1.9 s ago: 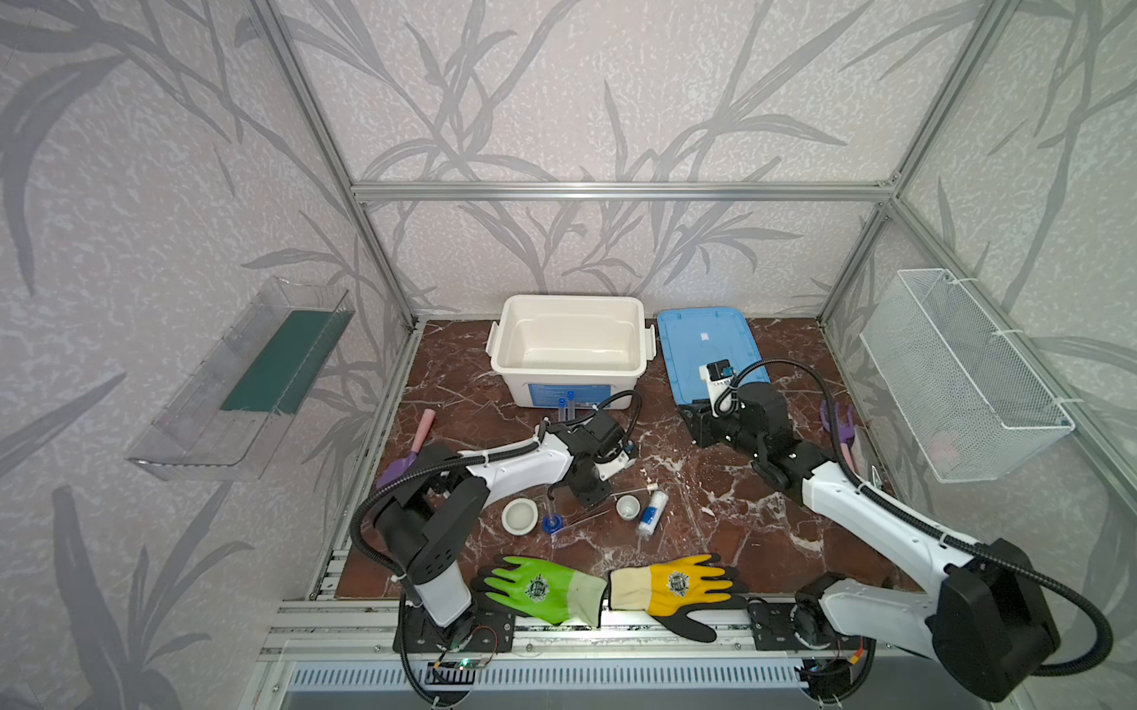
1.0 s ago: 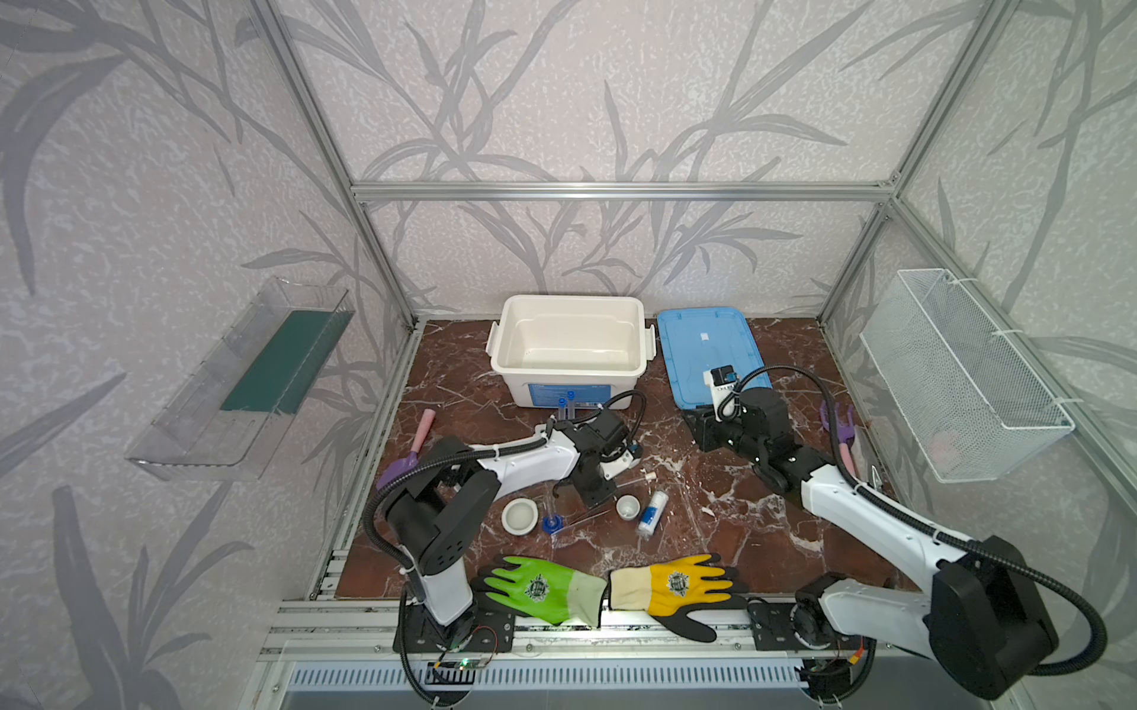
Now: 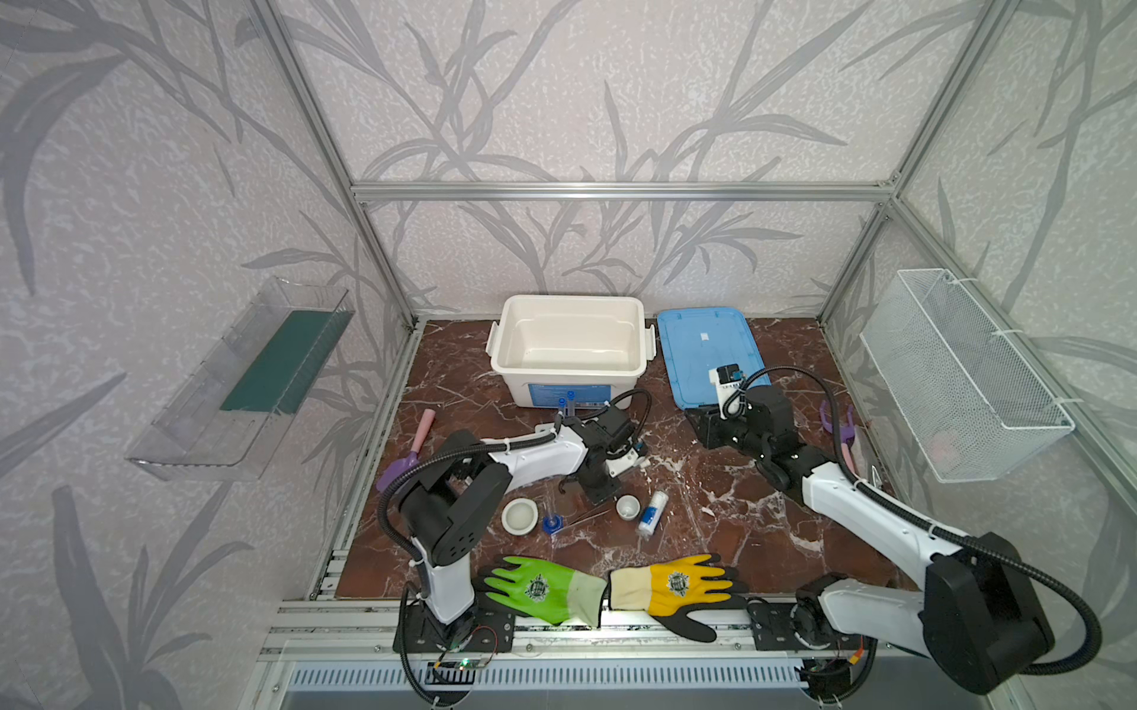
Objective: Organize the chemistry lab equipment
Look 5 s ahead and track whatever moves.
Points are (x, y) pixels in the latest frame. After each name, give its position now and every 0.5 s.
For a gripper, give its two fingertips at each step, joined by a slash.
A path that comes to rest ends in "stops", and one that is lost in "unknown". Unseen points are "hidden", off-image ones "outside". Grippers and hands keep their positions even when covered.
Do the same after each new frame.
clear test tube with white cap: (624, 472) (624, 434) (625, 421) (627, 415) (627, 414) (627, 414) (627, 413) (624, 407) (604, 391) (587, 397) (582, 402)
robot's left gripper: (602, 489)/(605, 494) (602, 456)/(605, 460) (603, 441)/(607, 445) (607, 439)/(611, 443) (608, 440)/(612, 444) (609, 439)/(613, 444) (606, 437)/(614, 446) (596, 425)/(615, 446) (551, 392)/(578, 407) (496, 397)/(528, 401) (499, 397)/(530, 400)
robot's right gripper: (686, 411)/(698, 409) (673, 409)/(688, 405) (660, 405)/(673, 401) (646, 400)/(657, 395) (633, 395)/(641, 392) (634, 392)/(639, 390) (634, 389)/(637, 388) (630, 381)/(634, 379) (606, 371)/(611, 368) (583, 378)/(588, 374) (577, 385)/(582, 381)

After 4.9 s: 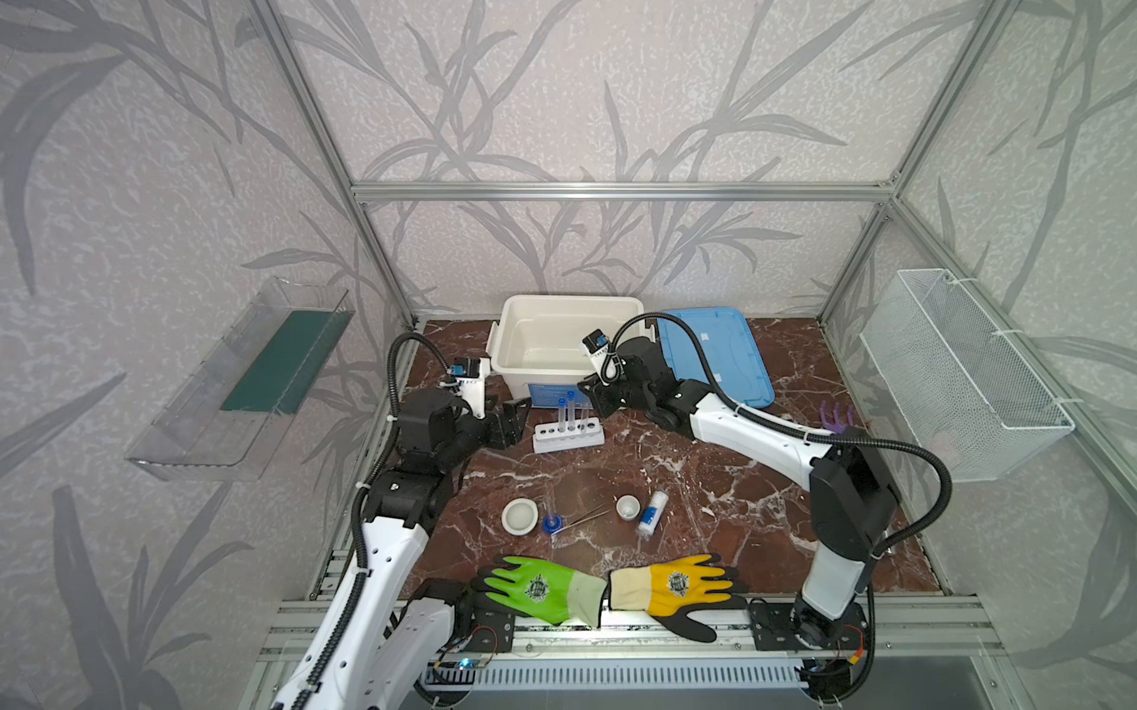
robot's right gripper: (578, 386)/(583, 382) (576, 384)/(581, 381) (572, 389)/(576, 385) (568, 388)/(574, 384) (568, 388)/(573, 384) (567, 387)/(572, 383) (569, 389)/(574, 385) (569, 390)/(576, 385) (568, 391)/(577, 384) (577, 404)/(588, 396) (595, 398)/(606, 389)

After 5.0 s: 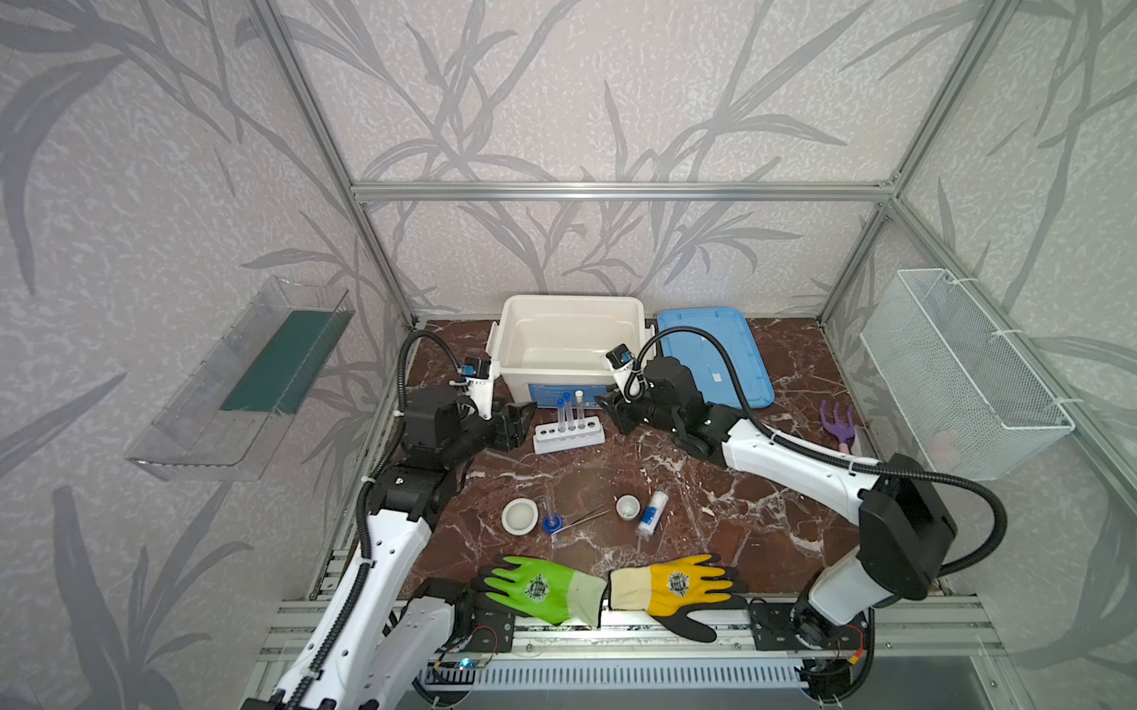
white bottle with blue label: (652, 513) (652, 513) (652, 513) (652, 513) (652, 513) (652, 513) (652, 513) (649, 502) (640, 445) (608, 372) (582, 353)
robot's left gripper: (508, 399)/(536, 405) (534, 418)/(561, 431) (545, 427)/(571, 442) (543, 426)/(569, 441) (540, 424)/(566, 439) (539, 424)/(565, 438) (538, 426)/(565, 440) (538, 426)/(564, 440) (529, 422)/(556, 434) (508, 385)/(535, 390) (473, 363)/(498, 356)
robot's right gripper: (595, 398)/(606, 389) (629, 431)/(641, 420) (658, 467)/(681, 456) (654, 484)/(682, 483) (650, 499)/(678, 504) (648, 504)/(673, 510) (645, 507)/(664, 513) (646, 498)/(658, 501) (635, 443)/(647, 443) (602, 353)/(613, 350) (573, 338)/(583, 336)

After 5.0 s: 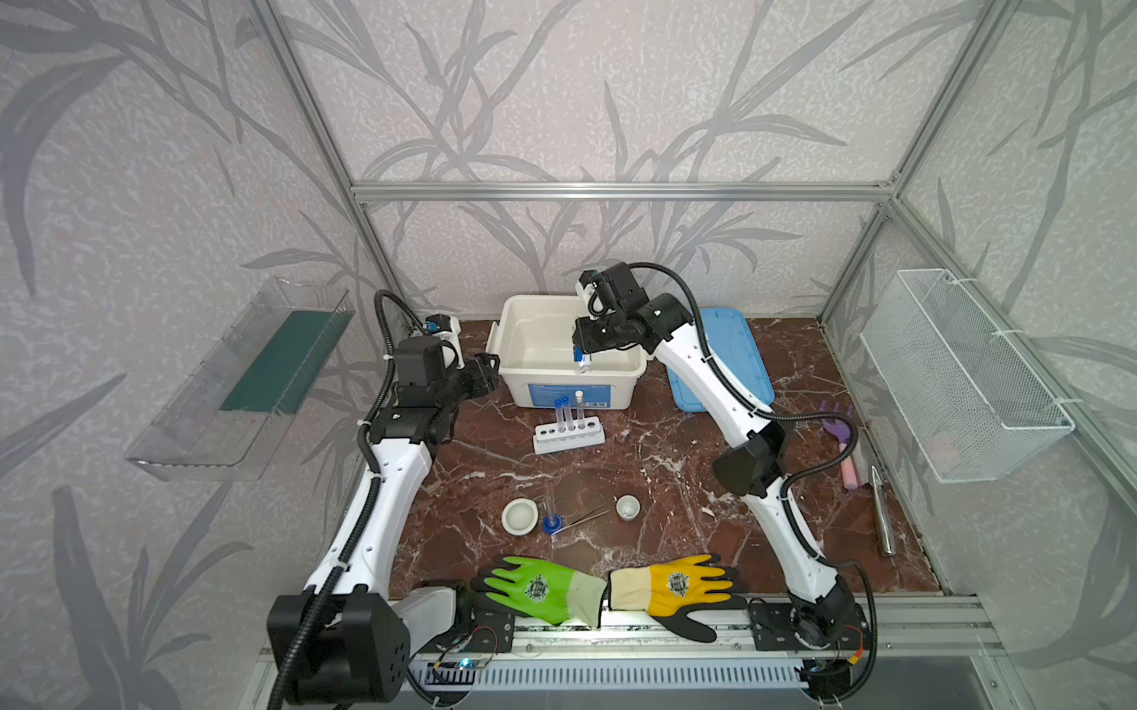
white bottle with blue label: (581, 353) (592, 349) (600, 347) (609, 353) (624, 356) (642, 359) (664, 363) (678, 372) stops
white plastic bin: (570, 350) (570, 350) (571, 350) (574, 350) (582, 353) (593, 356) (609, 359) (625, 365) stops
robot's left gripper: (474, 365)/(499, 359) (484, 351)/(505, 343) (492, 347)/(511, 340) (515, 349)/(533, 344) (516, 339)/(534, 335) (517, 339)/(535, 335) (534, 344)/(552, 340) (542, 336)/(559, 333) (538, 324)/(558, 322) (512, 318)/(533, 316) (523, 344)/(543, 341)
robot's right gripper: (574, 338)/(584, 337) (587, 320)/(597, 319) (592, 335)/(602, 333) (602, 342)/(612, 340) (616, 343)/(626, 340) (636, 353)/(646, 350) (664, 357)/(675, 355) (679, 371)/(690, 369) (666, 361)/(677, 359) (658, 375)/(673, 372) (650, 368)/(676, 364)

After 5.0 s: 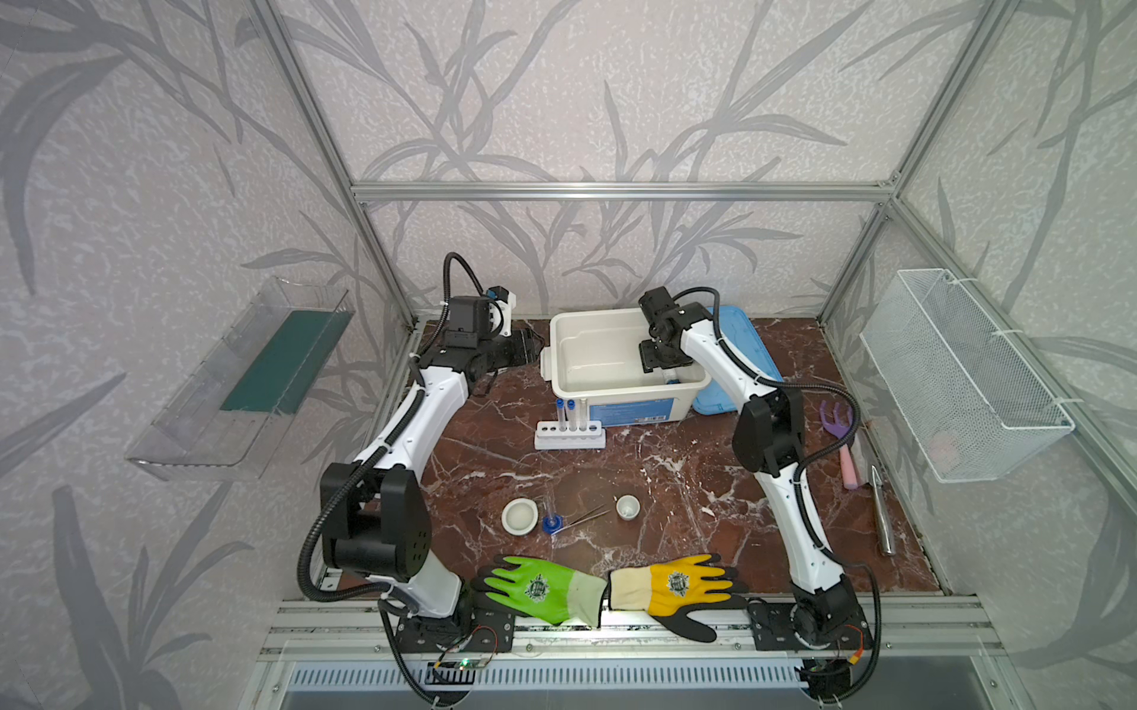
robot's left gripper: (525, 344)/(545, 342) (541, 358)/(559, 355) (548, 347)/(565, 344) (546, 340)/(567, 336) (507, 321)/(533, 319) (479, 384)/(507, 383) stops
robot's right gripper: (649, 365)/(676, 360) (661, 329)/(695, 325) (671, 343)/(703, 340) (661, 336)/(693, 332) (624, 396)/(653, 372) (596, 493)/(615, 460) (554, 512)/(567, 475) (546, 520)/(557, 486) (542, 515)/(551, 490) stops

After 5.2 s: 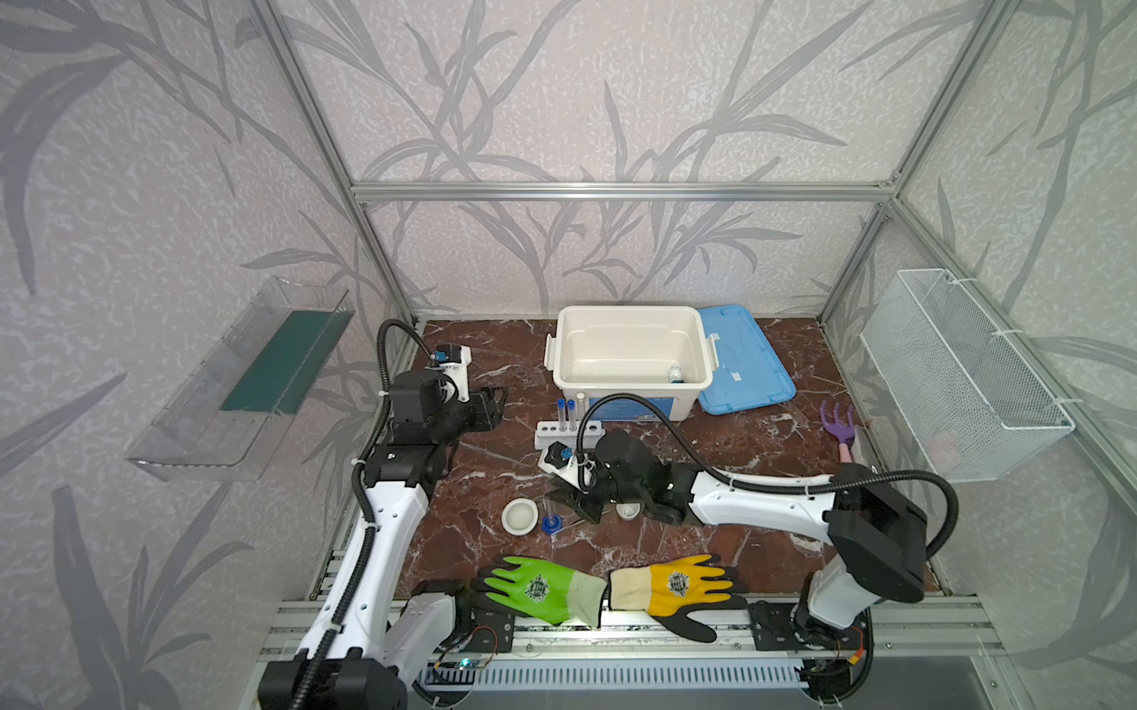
graduated cylinder with blue base: (551, 511) (551, 511) (551, 511) (549, 514) (553, 487) (564, 411) (571, 336) (577, 330) (576, 344) (581, 354) (579, 357)
robot's right gripper: (547, 498)/(551, 485) (561, 517)/(567, 488) (545, 522)/(550, 497) (539, 508)/(541, 500) (547, 493)/(548, 485) (561, 403)/(564, 396) (569, 319)/(575, 313) (569, 315)/(574, 310) (570, 328)/(575, 324) (574, 340)/(579, 336) (572, 346)/(580, 340)

